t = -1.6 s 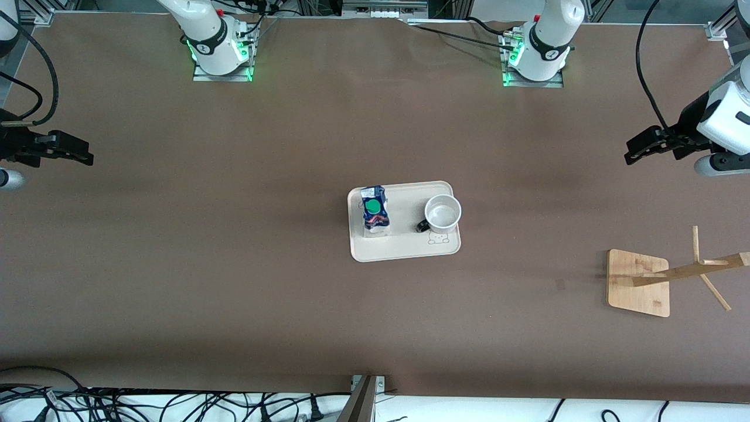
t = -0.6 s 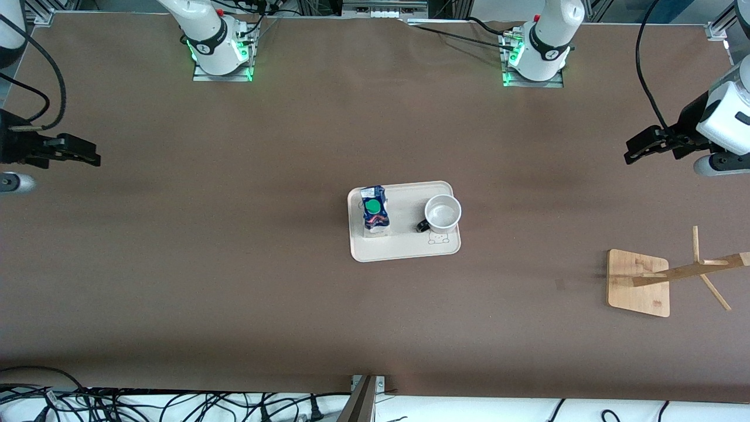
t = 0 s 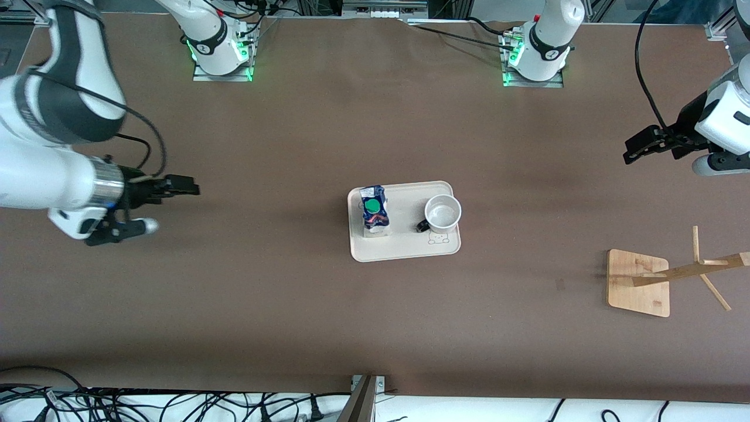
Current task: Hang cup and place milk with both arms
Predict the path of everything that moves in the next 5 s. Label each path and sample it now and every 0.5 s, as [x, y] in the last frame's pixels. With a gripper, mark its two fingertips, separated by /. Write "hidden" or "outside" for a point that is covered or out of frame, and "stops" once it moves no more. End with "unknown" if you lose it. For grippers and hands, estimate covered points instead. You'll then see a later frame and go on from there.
robot's left gripper: [627, 159]/[672, 155] [627, 159]/[672, 155] [625, 157]/[670, 154] [625, 156]/[670, 152] [624, 156]/[669, 152] [624, 156]/[669, 152] [624, 155]/[670, 152] [624, 155]/[670, 152] [623, 155]/[669, 152] [620, 156]/[666, 153] [585, 171]/[627, 171]
robot's right gripper: [159, 199]/[194, 190] [236, 198]/[273, 189] [285, 193]/[321, 183] [322, 188]/[358, 182] [342, 184]/[377, 179] [354, 188]/[389, 183] [350, 202]/[384, 198] [356, 208]/[391, 204] [358, 209]/[390, 206] [368, 212]/[381, 210] [367, 207]/[380, 206]

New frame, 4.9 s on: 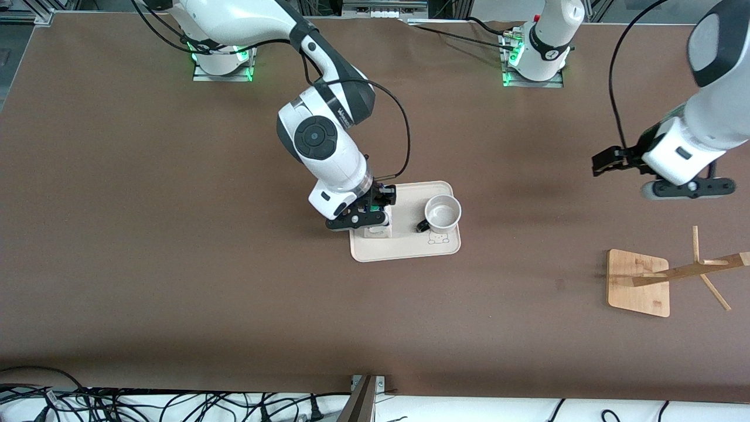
blue and white milk carton: [375, 211] [314, 206] [253, 201] [216, 204] [184, 208] [187, 220] [194, 228] [193, 234] [189, 237] stops
white smiley cup with black handle: [442, 213] [442, 213] [442, 213] [442, 213] [442, 213] [442, 212] [467, 223] [547, 248] [622, 256] [645, 250] [668, 245]
robot's left gripper: [595, 171]/[638, 170] [525, 168]/[565, 175] [461, 176]/[495, 189] [431, 176]/[457, 195] [421, 177]/[444, 198] [431, 188]/[439, 195] [437, 204]/[439, 205] [539, 234]/[541, 235] [626, 238]/[629, 238] [650, 232]/[653, 232] [658, 225]/[661, 225]
robot's right gripper: [369, 209]/[382, 208] [322, 195]/[337, 194] [236, 196]/[252, 195] [171, 196]/[188, 194] [157, 206]/[172, 203] [169, 219]/[183, 217] [179, 227]/[192, 225] [179, 231]/[194, 228] [161, 232]/[194, 226] [151, 227]/[186, 220] [104, 205]/[145, 197]

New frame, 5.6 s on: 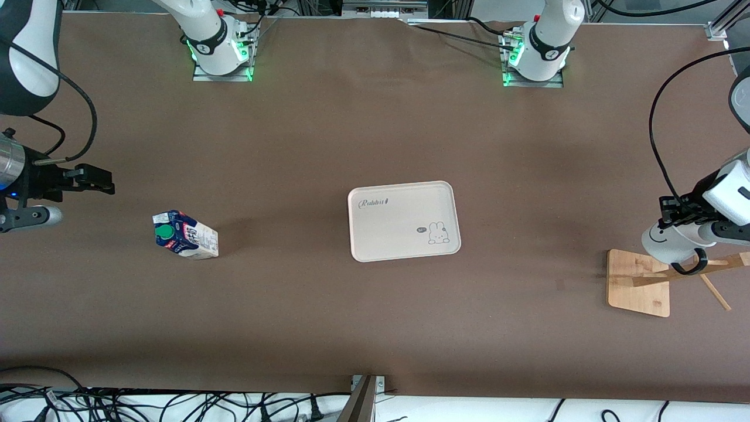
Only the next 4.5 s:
white smiley cup with black handle: [674, 244] [683, 250] [687, 261] [691, 272] [693, 279] [691, 278] [689, 275] stops
robot's left gripper: [662, 225]/[665, 225] [669, 228]/[673, 228] [671, 229]/[674, 229] [684, 227]/[688, 227] [670, 223]/[703, 229] [645, 205]/[690, 215] [613, 166]/[655, 173] [598, 154]/[641, 160] [605, 155]/[649, 160] [622, 163]/[668, 166]
robot's right gripper: [63, 196]/[111, 190] [54, 195]/[103, 189] [31, 190]/[84, 185] [20, 179]/[71, 173] [32, 175]/[81, 169] [37, 170]/[86, 164] [38, 165]/[86, 162] stops

